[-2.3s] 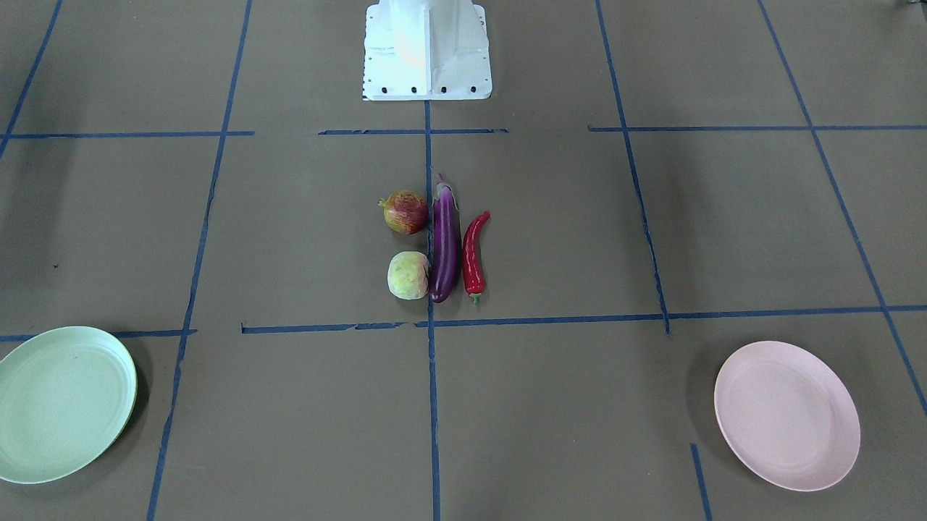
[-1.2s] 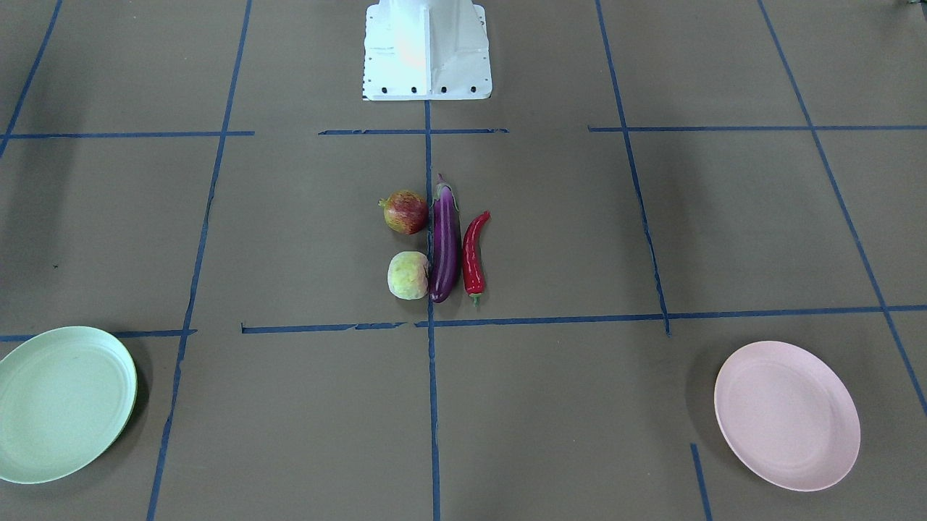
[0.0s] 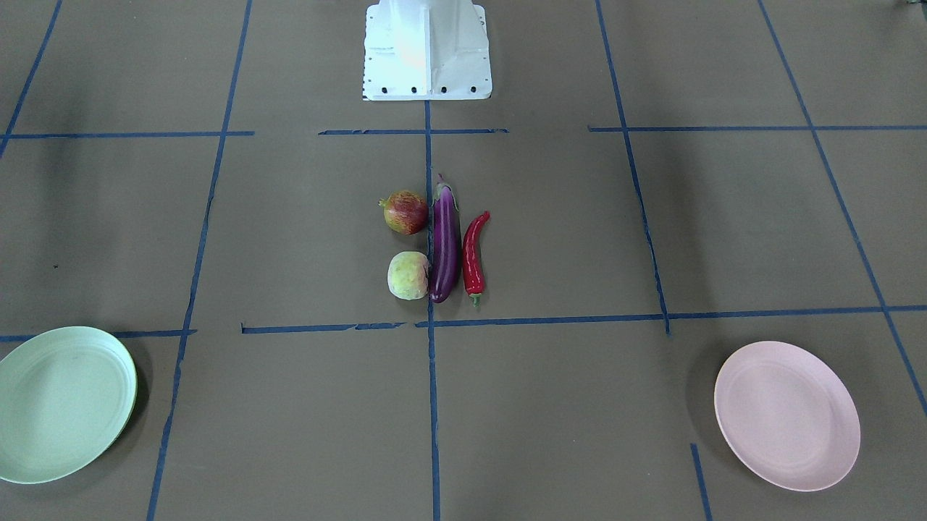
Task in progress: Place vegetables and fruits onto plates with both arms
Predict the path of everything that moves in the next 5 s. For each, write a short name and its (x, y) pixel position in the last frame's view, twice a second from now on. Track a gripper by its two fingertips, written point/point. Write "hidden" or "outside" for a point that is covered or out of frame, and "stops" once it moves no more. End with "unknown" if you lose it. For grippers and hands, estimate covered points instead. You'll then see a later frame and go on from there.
red pomegranate: (406, 213) (406, 213) (406, 213) (406, 213) (406, 213) (398, 215) (387, 217) (339, 224) (219, 265) (80, 318) (43, 359)
robot's left gripper: outside outside outside outside outside outside outside outside/(904, 225) (843, 255)/(792, 239) (674, 265)/(629, 247) (558, 248)/(510, 236)
robot's right gripper: outside (196, 205)/(150, 207) (369, 204)/(322, 196) (423, 219)/(375, 207) (430, 215)/(384, 201) (431, 221)/(385, 207) (423, 223)/(383, 210) (353, 233)/(313, 219) (239, 265)/(192, 257) (112, 314)/(51, 322) (43, 376)/outside

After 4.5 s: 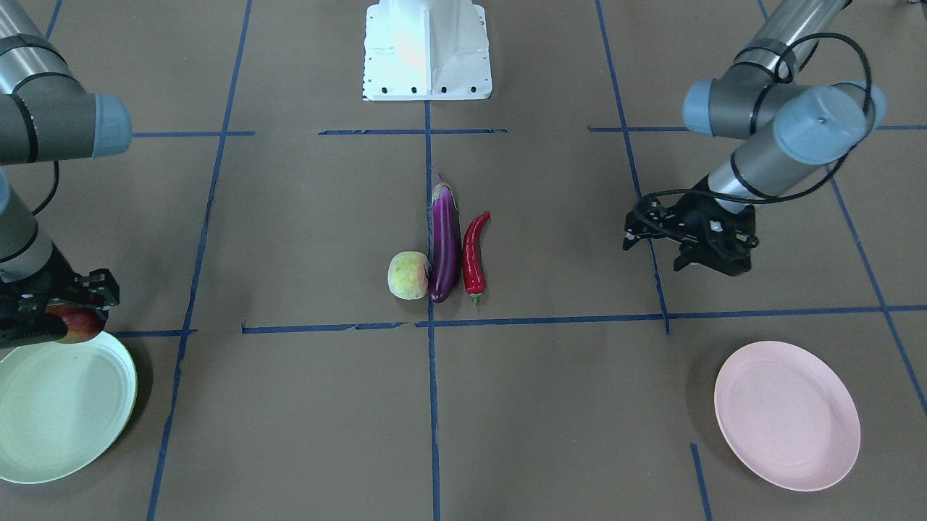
red pomegranate: (77, 320) (42, 360) (7, 401) (13, 412) (18, 421) (15, 425) stops
purple eggplant: (445, 243) (445, 243) (445, 243) (445, 243) (446, 245) (454, 255) (496, 281) (698, 378) (816, 435) (823, 438) (830, 440)
robot's left gripper: (671, 265)/(625, 246) (556, 248)/(508, 236) (498, 228)/(449, 219) (469, 217)/(421, 209) (462, 224)/(420, 219) (455, 229)/(439, 228) (552, 283)/(535, 285) (728, 361)/(709, 365) (828, 398)/(810, 401) (852, 408)/(813, 414) (862, 408)/(800, 418)
robot's right gripper: (109, 315)/(48, 323) (43, 377)/outside (25, 399)/outside (36, 397)/outside (47, 394)/outside (90, 386)/(19, 403) (218, 343)/(159, 343) (318, 292)/(266, 285) (378, 270)/(330, 257) (415, 286)/(366, 269) (431, 280)/(382, 266)

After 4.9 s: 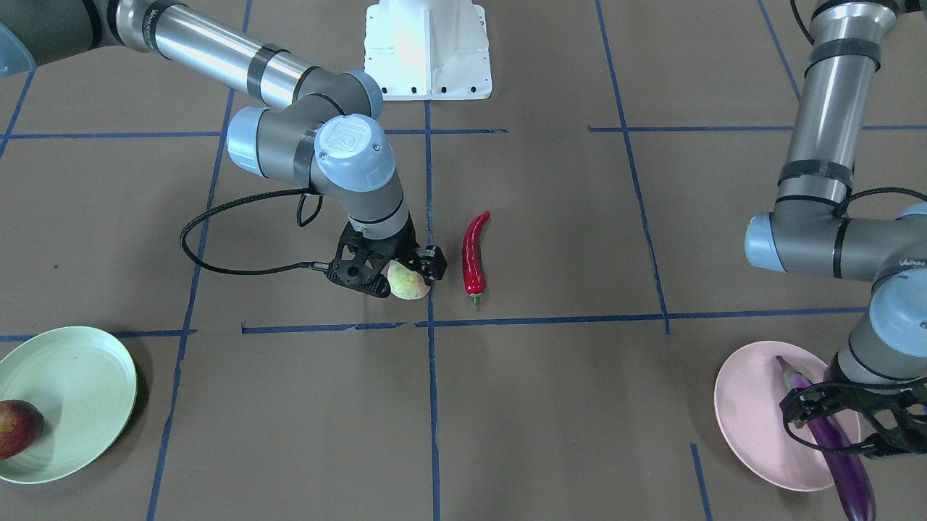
red pomegranate: (13, 428) (13, 428) (13, 428) (13, 428) (10, 429) (7, 429) (9, 420) (10, 411) stops
pale green-pink peach: (410, 275) (404, 278) (353, 301) (296, 326) (169, 367) (49, 404) (52, 380) (54, 355) stops
red chili pepper: (472, 258) (472, 258) (472, 258) (472, 258) (472, 258) (472, 258) (470, 259) (468, 260) (548, 313) (659, 385) (704, 406)
robot's left gripper: (862, 408)/(800, 418) (853, 413)/(792, 424) (752, 390)/(696, 399) (610, 325)/(555, 322) (529, 279)/(475, 269) (495, 262)/(445, 250) (488, 260)/(445, 251) (481, 265)/(468, 263) (552, 317)/(537, 318) (726, 391)/(710, 395) (805, 422)/(788, 426)
robot's right gripper: (430, 282)/(382, 267) (433, 278)/(386, 264) (415, 287)/(379, 277) (317, 330)/(276, 322) (152, 391)/(103, 387) (72, 401)/(19, 399) (69, 397)/outside (76, 386)/(5, 384) (74, 348)/(9, 347) (65, 314)/(4, 314) (64, 299)/(3, 300)

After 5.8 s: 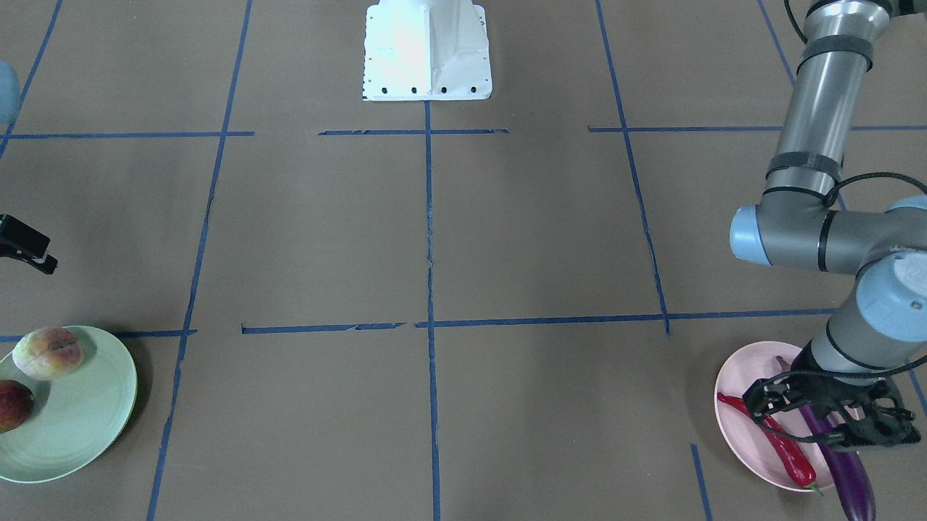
robot's left gripper: (812, 396)/(757, 399) (852, 319)/(796, 314) (921, 250)/(867, 240) outside/(888, 209) outside/(919, 202) outside/(926, 185) outside/(921, 172) outside/(922, 172) outside outside outside
robot's right gripper: (38, 263)/outside outside outside outside outside outside outside outside stops

